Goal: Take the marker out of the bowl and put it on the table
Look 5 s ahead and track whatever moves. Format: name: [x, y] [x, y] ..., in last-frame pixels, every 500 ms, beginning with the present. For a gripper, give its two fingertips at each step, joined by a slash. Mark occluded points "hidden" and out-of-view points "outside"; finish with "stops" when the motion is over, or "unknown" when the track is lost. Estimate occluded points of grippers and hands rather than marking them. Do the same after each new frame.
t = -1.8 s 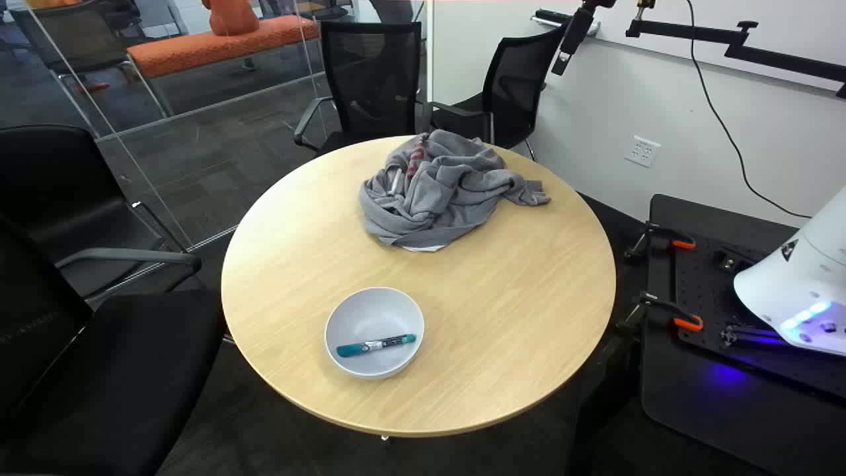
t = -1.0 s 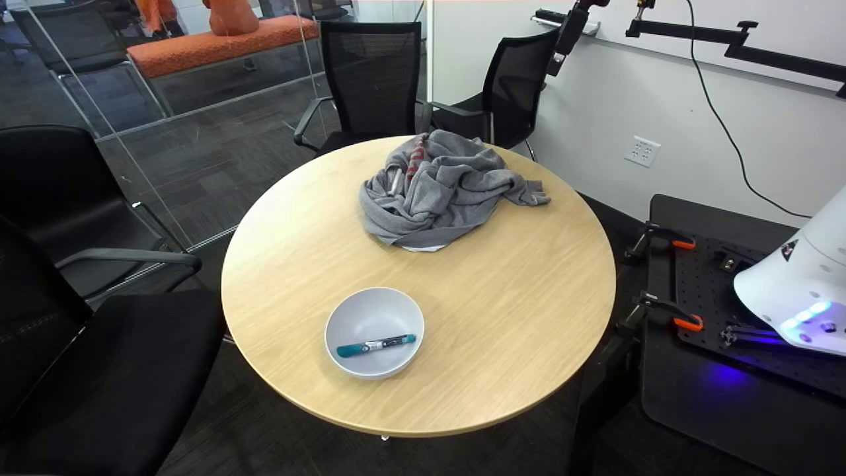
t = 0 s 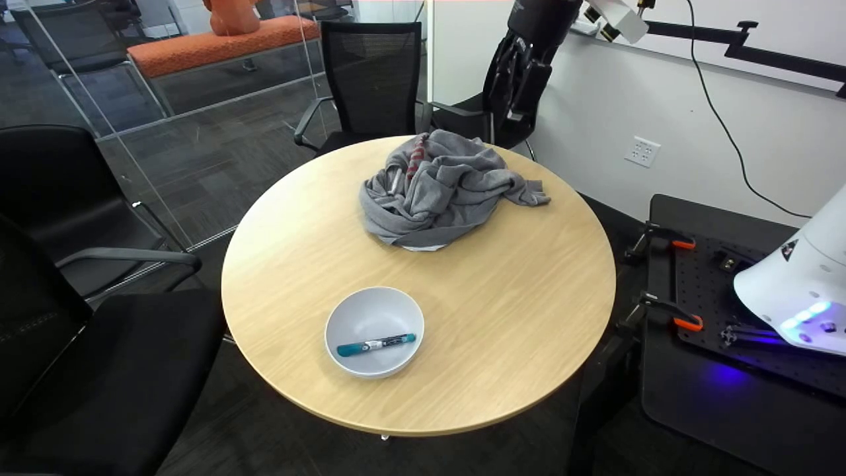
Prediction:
gripper: [495, 98]/[504, 128] [461, 131]/[472, 167] [424, 169]/[436, 209] [404, 213]/[416, 256] [413, 259]/[429, 304] [415, 264]/[431, 308] [415, 272]/[431, 316] [397, 287]/[414, 331] [383, 302]/[401, 347] [375, 312]/[392, 356] [369, 318]/[383, 361]

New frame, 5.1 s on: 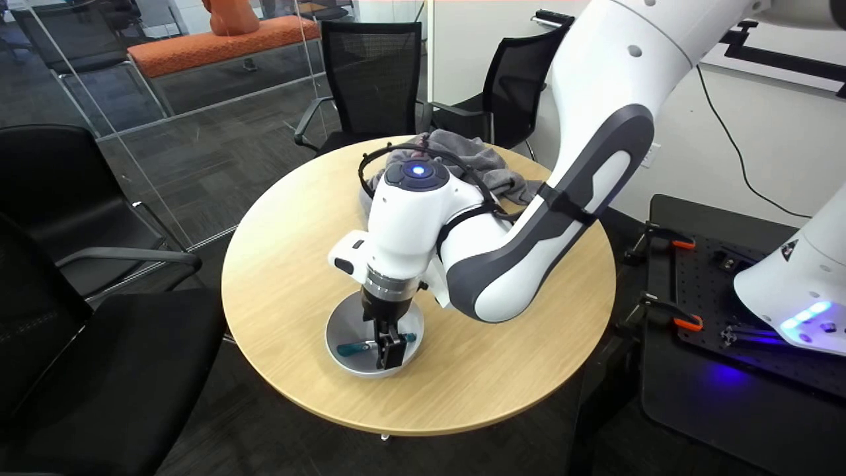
teal marker: [377, 345] [377, 345] [376, 345] [367, 337] [356, 315] [392, 277] [431, 258] [460, 266] [467, 275] [467, 282] [462, 286]
gripper: [368, 320]/[382, 362] [366, 326]/[377, 365] [366, 342]/[370, 356] [361, 341]/[363, 349] [345, 315]/[347, 324] [366, 271]/[366, 280] [423, 253]/[423, 261] [451, 262]/[451, 270] [457, 274]/[457, 281] [457, 280]/[457, 288] [452, 284]/[451, 293]

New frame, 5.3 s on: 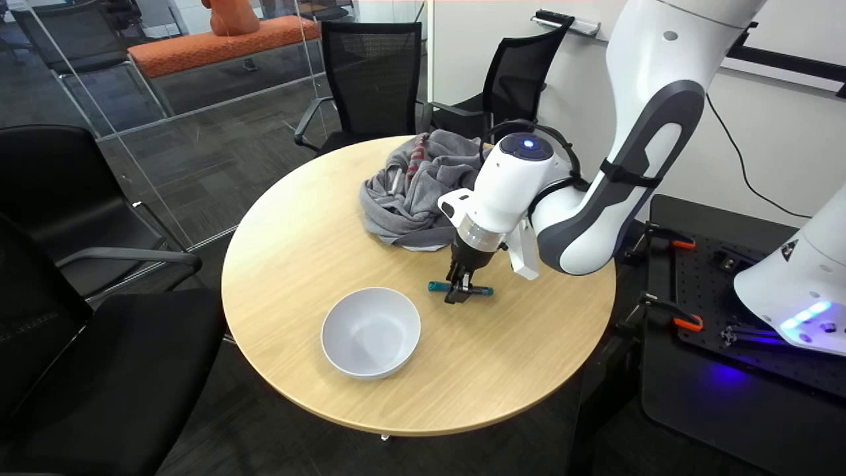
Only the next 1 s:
gripper: [450, 279]/[449, 299] [447, 266]/[445, 300] [441, 244]/[439, 279]

